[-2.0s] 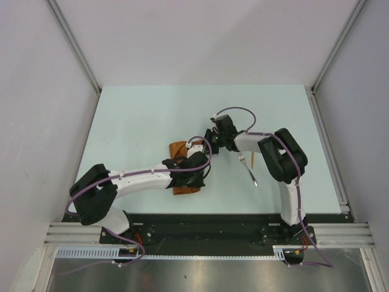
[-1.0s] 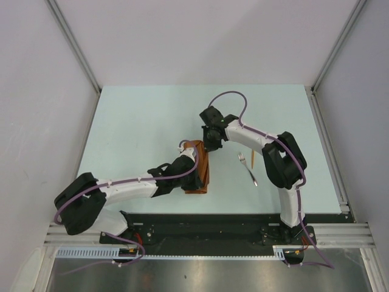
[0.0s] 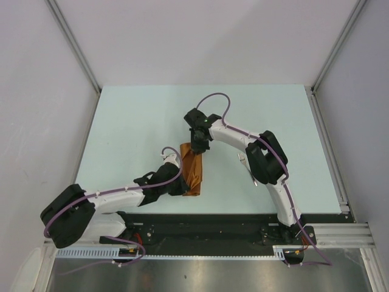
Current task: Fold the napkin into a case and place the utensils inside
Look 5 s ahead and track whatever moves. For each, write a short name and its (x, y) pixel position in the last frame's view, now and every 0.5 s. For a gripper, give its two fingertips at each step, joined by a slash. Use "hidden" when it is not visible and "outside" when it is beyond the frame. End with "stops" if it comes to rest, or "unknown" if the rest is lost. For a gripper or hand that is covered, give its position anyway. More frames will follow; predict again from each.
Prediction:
robot's left gripper: (189, 188)/(189, 188) (188, 190)/(188, 190) (177, 181)/(186, 179) (178, 161)/(181, 160) (187, 147)/(187, 146) (184, 144)/(187, 143) (183, 146)/(186, 145) (178, 151)/(185, 149) (187, 141)/(195, 140) (188, 144)/(192, 143) (189, 147)/(193, 146)
robot's right gripper: (195, 154)/(196, 154) (185, 149)/(193, 150) (180, 151)/(191, 152) (182, 148)/(190, 150) (186, 144)/(191, 148) (188, 143)/(192, 145) (188, 145)/(190, 146) (185, 145)/(187, 146) (203, 133)/(213, 136) (203, 149)/(212, 151) (203, 151)/(212, 152)

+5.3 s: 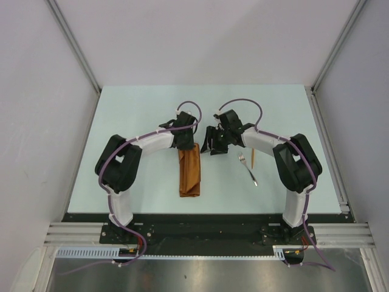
robot's left gripper: (191, 148)/(191, 148) (187, 147)/(187, 147) (183, 148)/(183, 148) (179, 147)/(181, 147) (176, 145)/(182, 143) (178, 145)/(184, 144) (181, 147)/(182, 147) (181, 145)/(181, 145) (182, 147)/(182, 147) stops
robot's right gripper: (201, 152)/(210, 154) (196, 153)/(201, 154) (189, 151)/(191, 151) (184, 153)/(185, 153) (183, 152)/(184, 152) (183, 152)/(183, 152) (183, 152)/(184, 152) (183, 152)/(185, 152) (182, 155)/(188, 154) (179, 150)/(185, 149) (178, 152)/(184, 149)

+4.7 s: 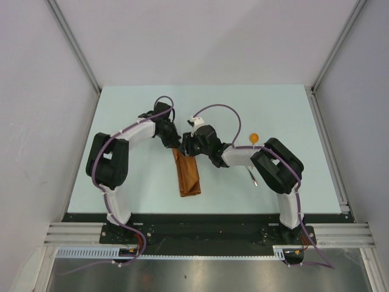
robot's left gripper: (181, 147)/(181, 147) (180, 147)/(180, 147) (181, 146)/(181, 146) (181, 145)/(181, 145) (181, 146)/(181, 146) (181, 146)/(181, 146) (165, 138)/(174, 134) (174, 151)/(181, 151) (173, 156)/(178, 156) (175, 158)/(176, 158) (173, 155)/(178, 155)
robot's right gripper: (179, 149)/(185, 147) (179, 150)/(184, 148) (178, 151)/(184, 149) (178, 152)/(183, 150) (182, 154)/(185, 153) (183, 154)/(183, 154) (183, 156)/(183, 156) stops

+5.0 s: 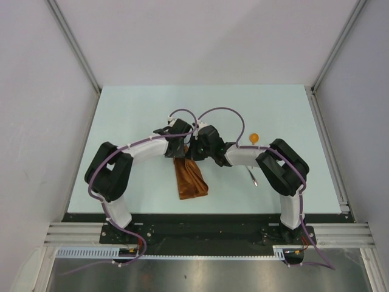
robot's left gripper: (173, 155)/(179, 155) (176, 153)/(176, 153) (174, 152)/(174, 152) (176, 153)/(176, 153) (175, 153)/(175, 153) (175, 154)/(175, 154) (171, 153)/(172, 153) (166, 153)/(170, 152) (166, 153)/(166, 153) stops
robot's right gripper: (186, 157)/(186, 157) (186, 159)/(186, 159) (183, 161)/(183, 161) (182, 162)/(182, 162) (180, 160)/(180, 160) (176, 159)/(176, 159) (176, 162)/(176, 162) (176, 162)/(176, 162) (173, 161)/(178, 161) (171, 159)/(177, 158) (168, 159)/(172, 158)

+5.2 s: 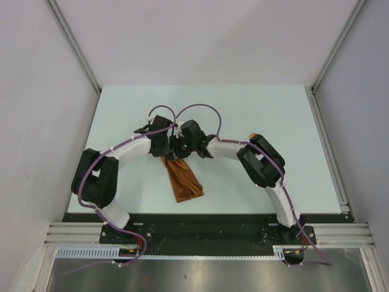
robot's left gripper: (165, 154)/(165, 154) (165, 154)/(165, 154) (165, 154)/(165, 154) (164, 155)/(165, 155) (164, 156)/(166, 155) (164, 156)/(167, 156) (165, 152)/(165, 152) (166, 156)/(166, 156) (167, 155)/(167, 155) (166, 155)/(166, 155) (155, 163)/(162, 160)

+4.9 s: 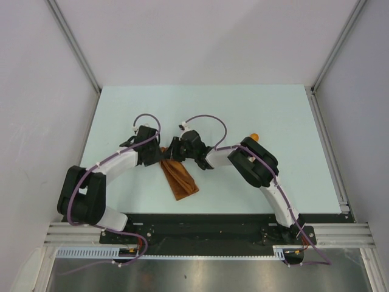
robot's left gripper: (155, 161)/(162, 159) (152, 163)/(158, 158) (151, 162)/(156, 158) (153, 158)/(158, 153) (156, 158)/(162, 154) (159, 169)/(167, 165) (160, 169)/(168, 164) (164, 174)/(171, 170) (171, 179)/(171, 179) (168, 183)/(172, 181) (173, 179)/(173, 179)
robot's right gripper: (162, 156)/(164, 157) (160, 157)/(165, 159) (164, 158)/(168, 160) (164, 160)/(164, 160) (162, 158)/(162, 158) (163, 157)/(163, 157) (171, 148)/(171, 148) (194, 167)/(194, 167) (193, 175)/(193, 175) stops

